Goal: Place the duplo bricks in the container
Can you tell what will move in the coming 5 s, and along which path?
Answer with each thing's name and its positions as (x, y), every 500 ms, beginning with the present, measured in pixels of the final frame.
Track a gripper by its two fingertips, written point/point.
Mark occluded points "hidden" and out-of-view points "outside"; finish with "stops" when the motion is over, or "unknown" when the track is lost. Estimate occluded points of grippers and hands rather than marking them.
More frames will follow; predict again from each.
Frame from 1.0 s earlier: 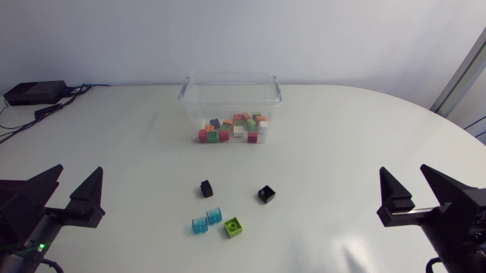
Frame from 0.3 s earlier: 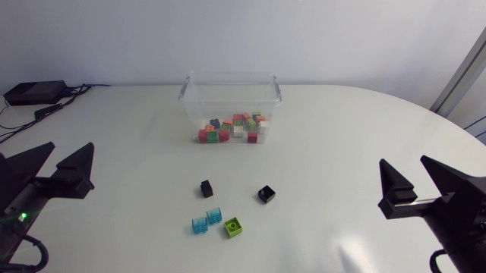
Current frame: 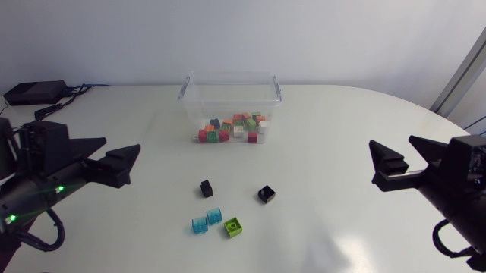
translucent blue duplo brick: (200, 225) (200, 225) (200, 225) (200, 225) (195, 228) (194, 176) (199, 117) (211, 104) (230, 131) (238, 136) (238, 136)
robot's left gripper: (108, 143)/(143, 151) (165, 175)/(184, 201) (186, 210)/(191, 245) (200, 220)/(200, 246) (197, 234)/(197, 245) (193, 179)/(195, 189) (197, 111)/(202, 118) (204, 84)/(210, 89) (198, 80)/(212, 89) (177, 115)/(196, 139) (182, 153)/(195, 182)
robot's right gripper: (365, 145)/(406, 141) (334, 170)/(368, 162) (312, 190)/(340, 176) (288, 204)/(313, 186) (266, 206)/(286, 188) (262, 206)/(279, 190) (261, 192)/(268, 186) (255, 152)/(263, 147) (256, 124)/(265, 119) (254, 76)/(264, 72) (248, 75)/(257, 72)

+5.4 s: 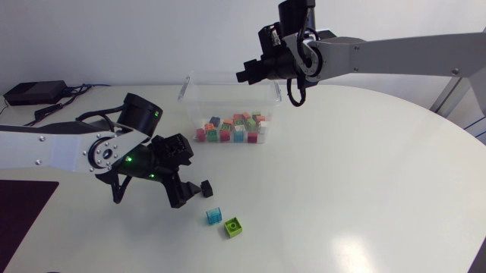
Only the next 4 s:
black narrow duplo brick: (207, 189) (207, 189) (205, 190) (195, 156) (185, 107) (183, 73) (199, 73) (210, 86) (202, 127)
lime green duplo brick: (233, 227) (233, 227) (233, 227) (233, 227) (233, 227) (234, 226) (236, 224) hidden (279, 109)
robot's left gripper: (190, 166)/(201, 195) (200, 174)/(209, 201) (206, 189)/(210, 201) (195, 159)/(199, 168) (184, 110)/(191, 118) (182, 70)/(191, 75) (200, 72)/(208, 77) (208, 70)/(220, 76) (199, 100)/(219, 123)
robot's right gripper: (245, 74)/(259, 70) (249, 77)/(279, 67) (256, 163)/(285, 143) (241, 222)/(266, 199) (224, 232)/(248, 211) (226, 237)/(244, 222) (237, 224)/(246, 217) (261, 178)/(271, 173) (269, 105)/(280, 103)

